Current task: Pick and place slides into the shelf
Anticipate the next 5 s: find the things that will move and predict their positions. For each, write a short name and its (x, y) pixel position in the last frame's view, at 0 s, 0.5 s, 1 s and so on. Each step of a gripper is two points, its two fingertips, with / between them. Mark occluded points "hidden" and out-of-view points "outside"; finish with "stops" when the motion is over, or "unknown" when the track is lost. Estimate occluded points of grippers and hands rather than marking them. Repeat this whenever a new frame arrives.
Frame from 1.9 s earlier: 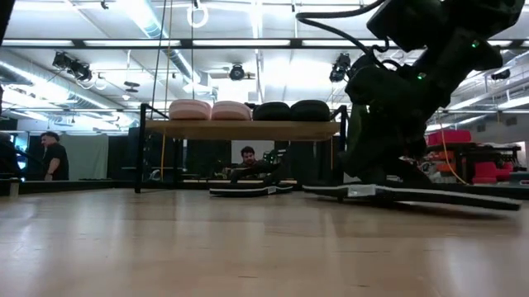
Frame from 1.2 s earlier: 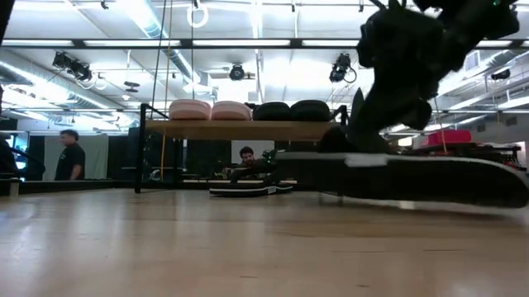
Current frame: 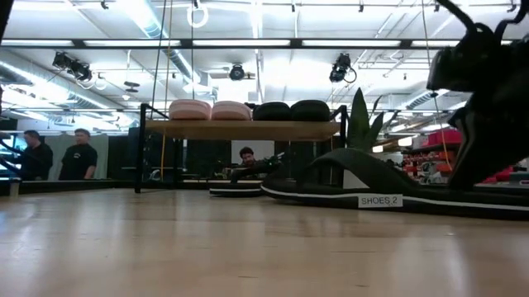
black flip-flop with white stripe: (395, 189) (393, 191) (394, 190) (395, 189) (400, 188) (407, 187) (407, 187) (407, 187) (408, 182) (391, 175) (361, 177)
robot's right gripper: (451, 190)/(450, 189) (434, 179)/(434, 179) (366, 178)/(366, 178) (340, 180)/(340, 180) (375, 182)/(375, 182) (420, 131)/(420, 131) (455, 141)/(451, 145) (434, 157)/(422, 163) (412, 180)/(405, 183) (324, 118)/(325, 119) (324, 162)/(325, 163)

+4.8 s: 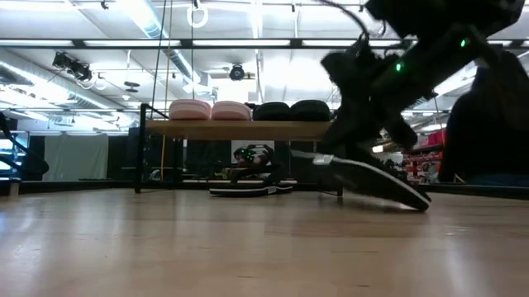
black flip-flop with white stripe: (364, 176) (356, 180) (349, 185) (343, 188) (337, 187) (305, 185) (298, 183) (305, 184) stops
black flip-flop with white stripe: (250, 183) (250, 183) (250, 183) (250, 183) (246, 183) (223, 182) (217, 181) stops
robot's left gripper: outside outside outside outside outside outside outside outside (203, 56)/(204, 55) (311, 139)/(311, 139) (272, 179)/(273, 179)
robot's right gripper: (322, 143)/(323, 144) (313, 153)/(318, 155) (310, 158)/(318, 161) (329, 163)/(335, 169) (355, 193)/(355, 194) (332, 197)/(332, 197) (326, 192)/(326, 192) (335, 178)/(335, 178) (332, 75)/(333, 76) (375, 9)/(375, 10) (390, 40)/(391, 40)

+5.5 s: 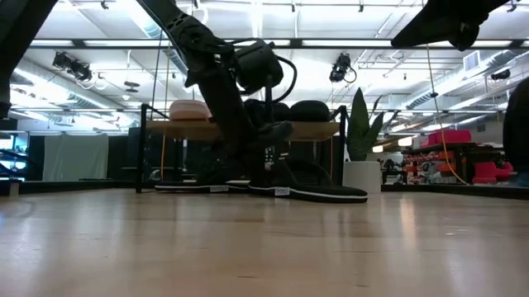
robot's left gripper: (264, 182)/(264, 182) (275, 180)/(276, 180) (321, 155)/(321, 154) (347, 166)/(347, 166) (346, 198)/(347, 198) (354, 206)/(354, 206) (347, 205)/(348, 204) (317, 178)/(317, 178) (307, 179)/(307, 179) (315, 179)/(315, 179) (310, 189)/(310, 189)

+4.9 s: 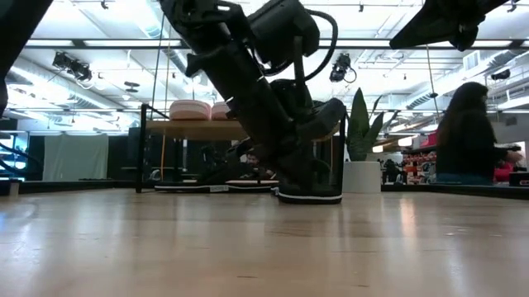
robot's left gripper: (310, 188)/(311, 188) (301, 188)/(302, 188) (304, 182)/(305, 182) (307, 172)/(308, 171) (247, 160)/(248, 160) (199, 175)/(199, 175) (219, 167)/(219, 167) (208, 174)/(210, 174) (200, 176)/(211, 176) (199, 171)/(199, 171) (173, 175)/(173, 175)

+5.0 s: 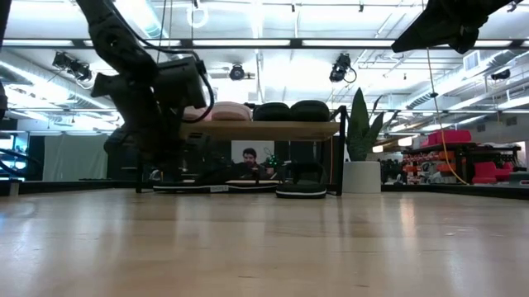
robot's left gripper: (173, 175)/(173, 175) (174, 176)/(174, 176) (180, 179)/(181, 179) (178, 195)/(179, 195) (202, 178)/(202, 178) (208, 112)/(209, 112) (215, 99)/(219, 100) (204, 161)/(205, 161) (211, 170)/(212, 170) (220, 172)/(220, 172) (226, 171)/(226, 171)
robot's right gripper: (393, 48)/(394, 49) (393, 48)/(394, 49) (393, 48)/(394, 49) (393, 48)/(394, 49) (393, 48)/(394, 49) (367, 65)/(367, 66) (293, 114)/(295, 117) (314, 119)/(316, 122) (317, 124)/(319, 126) stops

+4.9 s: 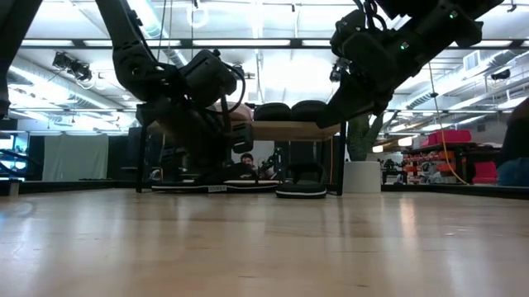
robot's left gripper: (225, 170)/(226, 170) (219, 185)/(219, 185) (210, 179)/(210, 179) (211, 196)/(212, 196) (236, 189)/(236, 189) (221, 170)/(221, 170) (221, 177)/(221, 178) (244, 185)/(244, 185) (266, 180)/(266, 179) (255, 112)/(255, 112) (177, 79)/(177, 79)
robot's right gripper: (317, 124)/(318, 126) (317, 124)/(318, 126) (317, 124)/(318, 126) (316, 125)/(318, 127) (316, 125)/(318, 127) (316, 125)/(318, 127) (316, 125)/(318, 127) (316, 126)/(318, 127) (317, 127)/(318, 128) (329, 125)/(330, 126) (346, 84)/(345, 86)

